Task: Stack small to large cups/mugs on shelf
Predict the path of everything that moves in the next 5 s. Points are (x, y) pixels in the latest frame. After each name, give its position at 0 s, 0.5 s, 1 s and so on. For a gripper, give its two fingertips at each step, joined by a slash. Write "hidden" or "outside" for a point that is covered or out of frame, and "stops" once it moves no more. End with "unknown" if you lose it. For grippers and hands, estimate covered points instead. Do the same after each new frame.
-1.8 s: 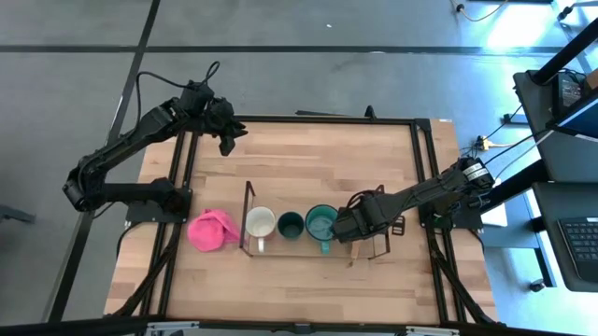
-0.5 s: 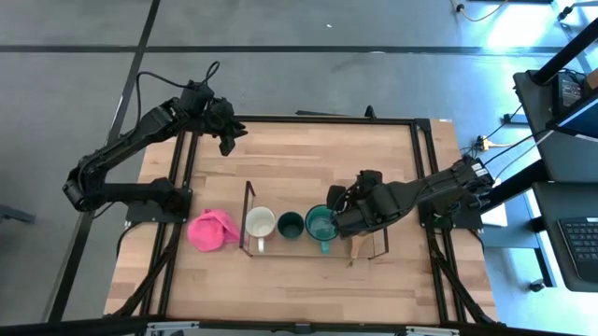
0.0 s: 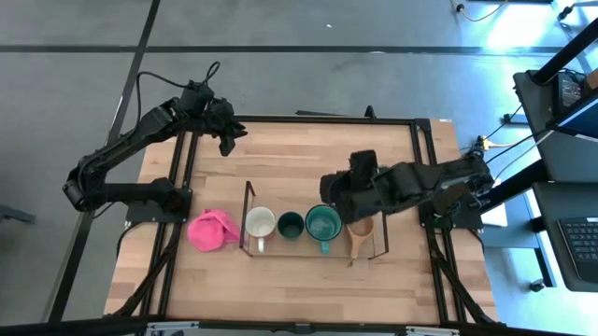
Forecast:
robot's right gripper: (338, 172)/(338, 172) (349, 130)/(349, 129) (368, 114)/(368, 114) (385, 119)/(386, 118) (405, 154)/(406, 154) (414, 187)/(415, 187) (389, 204)/(389, 204) (383, 217)/(383, 217) (370, 215)/(370, 215) (366, 212)/(366, 212) (365, 199)/(365, 199)

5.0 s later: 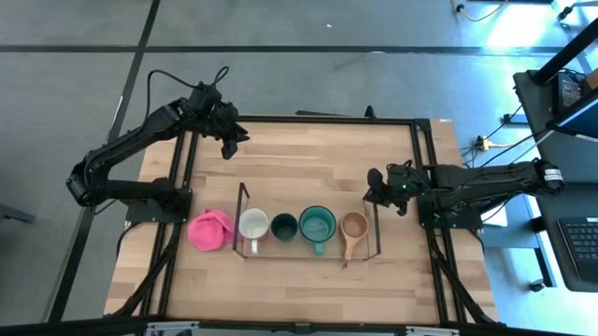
robot's left gripper: (247, 134)/(249, 138) (247, 135)/(248, 140) (247, 135)/(248, 140) (247, 135)/(248, 140) (247, 135)/(248, 140) (248, 139)/(249, 143) (248, 138)/(249, 143) (248, 138)/(249, 143) (250, 141)/(251, 145) (254, 150)/(254, 155) (257, 163)/(256, 168)
robot's right gripper: (365, 199)/(365, 199) (376, 206)/(376, 207) (377, 213)/(377, 213) (373, 218)/(374, 218) (364, 224)/(365, 224) (371, 217)/(371, 217) (374, 210)/(374, 210) (389, 207)/(389, 207) (373, 218)/(373, 218) (340, 234)/(341, 234) (329, 258)/(330, 258)

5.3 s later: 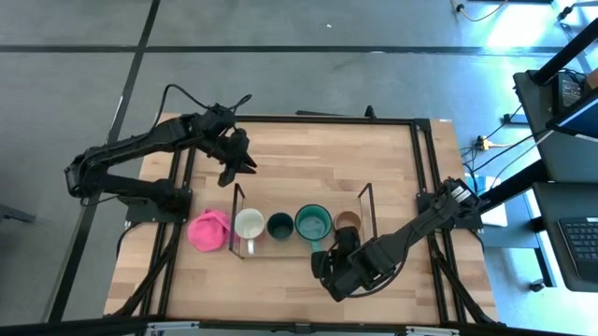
robot's left gripper: (256, 167)/(255, 172) (256, 168)/(255, 173) (257, 167)/(255, 172) (257, 167)/(255, 172) (257, 167)/(255, 172) (257, 167)/(255, 172) (261, 170)/(260, 175) (272, 179)/(270, 184) (233, 143)/(228, 149) (210, 171)/(206, 178) (232, 202)/(227, 209)
robot's right gripper: (333, 258)/(334, 258) (332, 265)/(332, 265) (335, 261)/(335, 261) (338, 259)/(339, 259) (342, 258)/(342, 258) (336, 252)/(336, 252) (308, 214)/(309, 213) (294, 173)/(295, 173) (266, 174)/(266, 173) (318, 176)/(318, 175) (258, 196)/(258, 196)

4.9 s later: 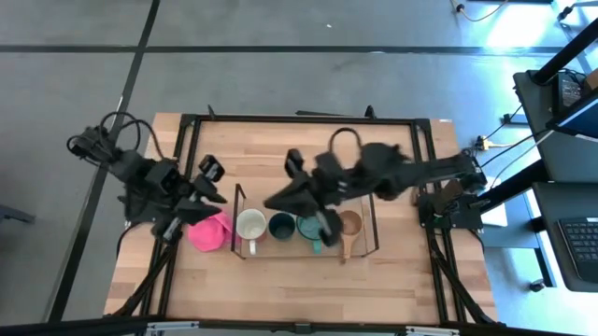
robot's left gripper: (224, 201)/(220, 208) (266, 168)/(262, 173) (248, 146)/(245, 150) (237, 136)/(235, 140) (227, 156)/(223, 161) (223, 163)/(219, 167) (223, 169)/(220, 172) (221, 174)/(218, 177) (231, 177)/(228, 180) (237, 176)/(234, 179) (244, 178)/(242, 182)
robot's right gripper: (267, 202)/(267, 201) (272, 151)/(272, 150) (351, 124)/(351, 124) (387, 139)/(387, 138) (386, 155)/(386, 154) (394, 164)/(393, 164) (398, 170)/(398, 170) (405, 176)/(405, 176) (396, 181)/(396, 180) (394, 182)/(394, 181) (386, 185)/(386, 185)

